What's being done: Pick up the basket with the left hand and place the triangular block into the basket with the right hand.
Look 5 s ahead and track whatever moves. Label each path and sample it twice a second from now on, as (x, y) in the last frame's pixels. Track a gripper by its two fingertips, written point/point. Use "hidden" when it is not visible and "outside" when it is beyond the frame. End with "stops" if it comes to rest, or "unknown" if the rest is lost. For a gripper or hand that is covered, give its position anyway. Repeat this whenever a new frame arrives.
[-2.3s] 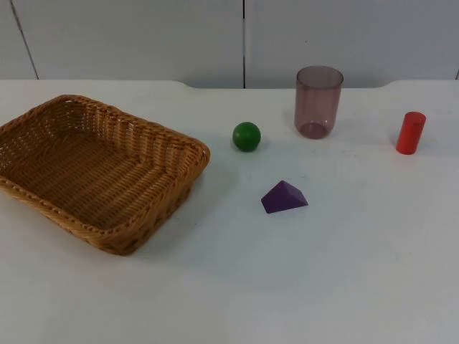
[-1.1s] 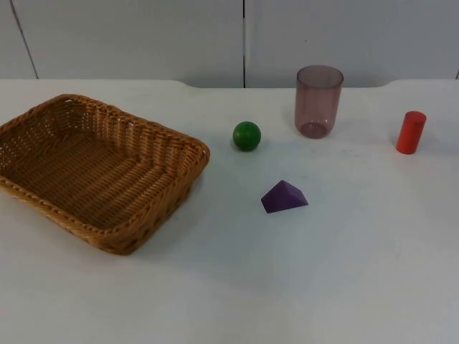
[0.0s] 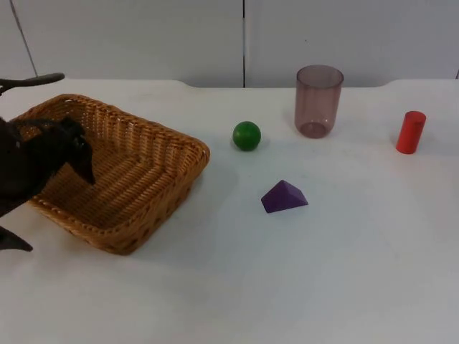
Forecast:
brown wicker basket: (93, 172) (97, 172) (100, 172) (102, 169) (102, 160) (101, 153) (102, 154) (106, 147) (108, 144) (108, 145) (105, 148)
robot's left gripper: (36, 238)/(84, 186) (49, 229)/(78, 194) (62, 218)/(67, 211) (38, 198)/(47, 193) (48, 174)/(57, 170) (23, 169)/(32, 165) (23, 169)/(32, 165) (28, 163)/(37, 159) (29, 163)/(38, 158) (29, 164)/(38, 159) (26, 166)/(35, 161)
robot's right gripper: outside outside outside outside outside outside (407, 152)/(431, 114) (312, 183)/(322, 142) (302, 208)/(304, 168) (302, 223)/(299, 180) (291, 224)/(290, 184)

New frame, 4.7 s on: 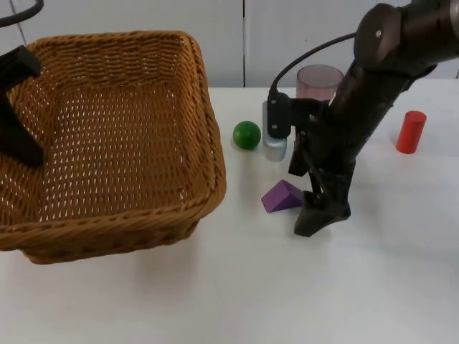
brown wicker basket: (108, 145) (104, 150) (104, 150) (105, 150) (138, 171) (207, 179) (232, 168) (249, 156) (248, 160) (248, 165) (246, 178)
purple triangular block: (284, 197) (284, 197) (284, 207) (291, 176) (358, 92) (421, 8) (290, 57) (265, 135) (262, 149) (260, 163) (257, 183)
robot's left gripper: (29, 164)/(38, 159) (26, 166)/(35, 162) (26, 166)/(35, 162) (27, 168)/(35, 163) (62, 181)/(71, 176) (135, 193)/(144, 188) (156, 176)/(165, 172) (170, 173)/(179, 169) (171, 175)/(179, 171) (170, 178)/(179, 174) (168, 174)/(177, 170)
robot's right gripper: (303, 224)/(300, 182) (287, 218)/(286, 179) (289, 216)/(290, 203) (288, 179)/(301, 172) (352, 99)/(372, 93) outside (273, 54)/(297, 50) (262, 139)/(282, 131) (246, 150)/(297, 123) (252, 95)/(312, 70) outside

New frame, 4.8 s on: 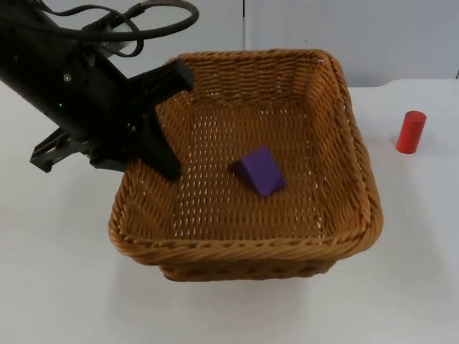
brown wicker basket: (247, 167) (245, 194) (245, 216) (252, 229) (258, 245) (260, 256) (260, 259) (260, 262) stops
purple triangular block: (258, 171) (256, 201) (256, 224) (261, 236) (266, 251) (267, 263) (267, 268) (267, 273) stops
robot's left gripper: (169, 177)/(178, 173) (166, 197)/(174, 194) (179, 223)/(187, 220) (191, 254)/(199, 251) (190, 251)/(198, 248) (192, 272)/(200, 269) (170, 286)/(229, 262) (118, 217)/(184, 203) outside outside outside

